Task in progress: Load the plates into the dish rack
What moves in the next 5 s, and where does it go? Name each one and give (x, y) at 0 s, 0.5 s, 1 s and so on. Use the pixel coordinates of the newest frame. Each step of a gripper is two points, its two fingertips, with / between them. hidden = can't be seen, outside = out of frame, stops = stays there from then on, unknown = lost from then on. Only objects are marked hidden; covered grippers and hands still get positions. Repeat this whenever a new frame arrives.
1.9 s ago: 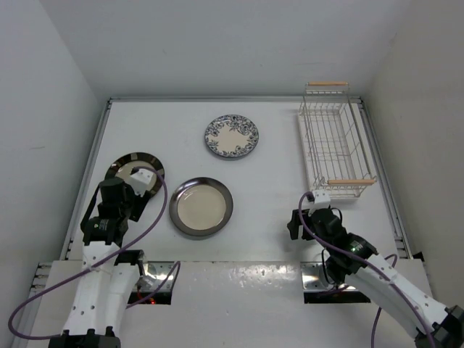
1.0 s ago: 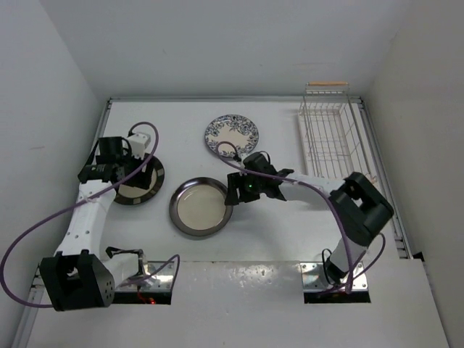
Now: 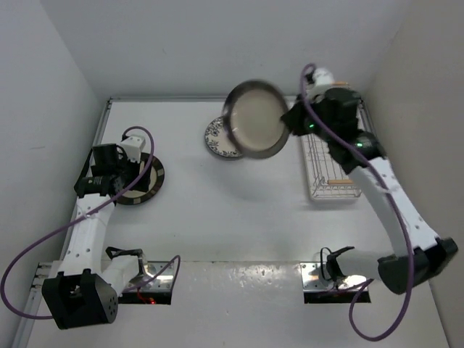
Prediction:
cream plate with silver rim: (256, 120) (346, 132) (347, 149) (354, 148) (350, 152) (351, 152) (354, 151) stops
cream plate with dark checkered rim: (134, 178) (134, 178) (134, 178) (134, 178) (134, 178) (134, 178) (134, 178) (157, 187) (184, 186) (196, 194) (208, 178)
robot's left gripper: (128, 175)/(150, 181) (128, 175)/(149, 180) (128, 174)/(150, 179) (128, 174)/(150, 180) (128, 174)/(150, 180) (106, 187)/(129, 185) (108, 203)/(123, 197) (133, 192)/(133, 192) (168, 162)/(168, 162) (186, 173)/(186, 173) (168, 149)/(182, 164)
robot's right gripper: (282, 118)/(283, 117) (373, 120)/(375, 120) (367, 142)/(369, 142) (375, 135)/(376, 135) (368, 144)/(369, 144) (359, 144)/(374, 142) (357, 132)/(384, 130) (364, 126)/(394, 127) (264, 159)/(280, 148) (216, 187)/(225, 177) (223, 172)/(224, 172)

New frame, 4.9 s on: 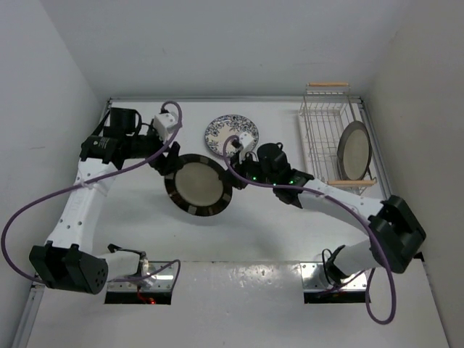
cream plate with dark checkered rim: (198, 185) (281, 125) (342, 120) (341, 140) (340, 152) stops
blue floral plate: (231, 136) (231, 136) (231, 136) (231, 136) (231, 136) (231, 136) (231, 136) (230, 135) (226, 133) (234, 125) (270, 121)
robot's left gripper: (172, 151)/(183, 165) (123, 149)/(150, 155) (123, 150)/(149, 156) (124, 153)/(150, 158) (123, 154)/(149, 159) (123, 156)/(148, 161) (115, 162)/(141, 165) (114, 178)/(139, 180) (116, 189)/(141, 194) (118, 188)/(142, 193) (122, 182)/(146, 188)
robot's right gripper: (220, 175)/(221, 174) (296, 108)/(298, 107) (359, 96)/(361, 95) (352, 135)/(353, 134) (348, 140)/(351, 139) (343, 103)/(370, 101) (262, 138)/(277, 140) (249, 144)/(258, 150) (246, 139)/(247, 139) (258, 131)/(259, 131) (298, 107)/(298, 107)

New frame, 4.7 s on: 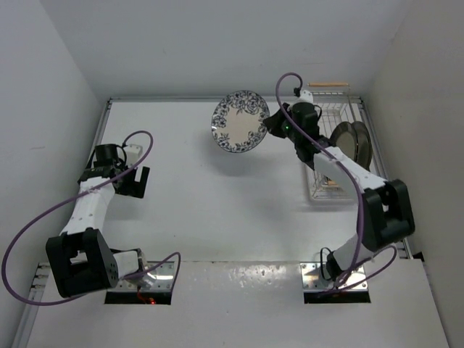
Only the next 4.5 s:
blue floral plate: (241, 121) (290, 121) (335, 123) (330, 142) (321, 153) stops
robot's left gripper: (119, 187)/(143, 193) (123, 182)/(146, 188) (125, 181)/(148, 187) (125, 181)/(149, 187) (125, 181)/(149, 187) (126, 182)/(149, 188) (126, 182)/(149, 188) (127, 181)/(150, 187) (130, 181)/(153, 189) (134, 187)/(156, 197)
robot's right gripper: (266, 120)/(267, 121) (326, 100)/(327, 100) (363, 109)/(364, 109) (353, 123)/(354, 123) (342, 135)/(342, 135) (331, 137)/(347, 134) (336, 113)/(369, 110) (303, 181)/(329, 179) (300, 208)/(320, 217) (301, 209)/(320, 220)

